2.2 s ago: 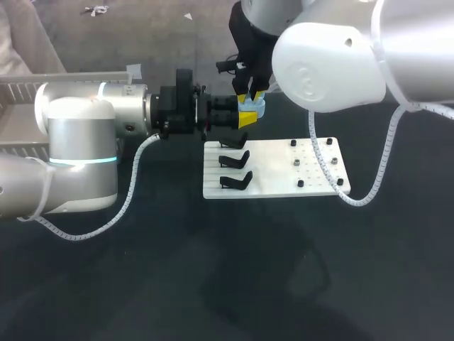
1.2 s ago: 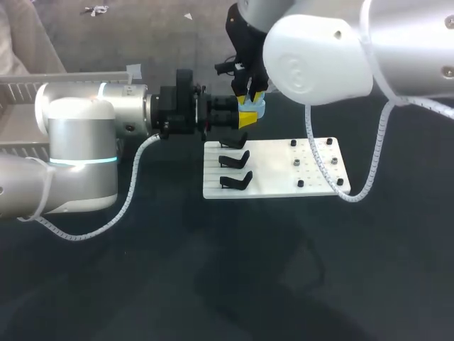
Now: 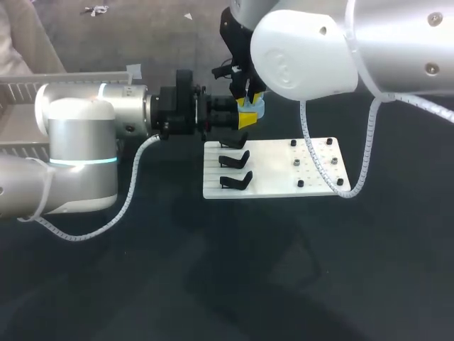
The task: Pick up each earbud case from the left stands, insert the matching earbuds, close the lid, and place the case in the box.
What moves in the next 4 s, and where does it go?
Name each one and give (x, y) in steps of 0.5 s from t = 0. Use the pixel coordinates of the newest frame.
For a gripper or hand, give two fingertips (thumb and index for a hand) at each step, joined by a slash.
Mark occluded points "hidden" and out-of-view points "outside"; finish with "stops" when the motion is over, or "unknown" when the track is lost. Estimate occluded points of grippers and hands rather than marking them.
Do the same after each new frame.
light blue earbud case: (250, 104) (251, 104) (251, 104) (251, 104) (251, 104) (248, 104) (215, 99) (144, 99) (74, 98)
human hand: outside outside (206, 14)/(200, 26) (201, 27)/(196, 39) (194, 37)/(190, 49) (193, 38)/(189, 51) (194, 39)/(190, 51) stops
robot's left gripper: (256, 108)/(257, 115) (256, 107)/(257, 115) (256, 107)/(257, 115) (256, 107)/(257, 115) (256, 107)/(257, 115) (256, 107)/(257, 115) (216, 83)/(218, 91) (120, 67)/(124, 75) (75, 99)/(80, 106)
robot's right gripper: (243, 103)/(251, 101) (239, 104)/(253, 100) (241, 82)/(257, 77) (251, 79)/(266, 75) (254, 86)/(269, 83) (253, 90)/(269, 87) (251, 82)/(292, 76) (242, 104)/(290, 97) (234, 112)/(281, 106)

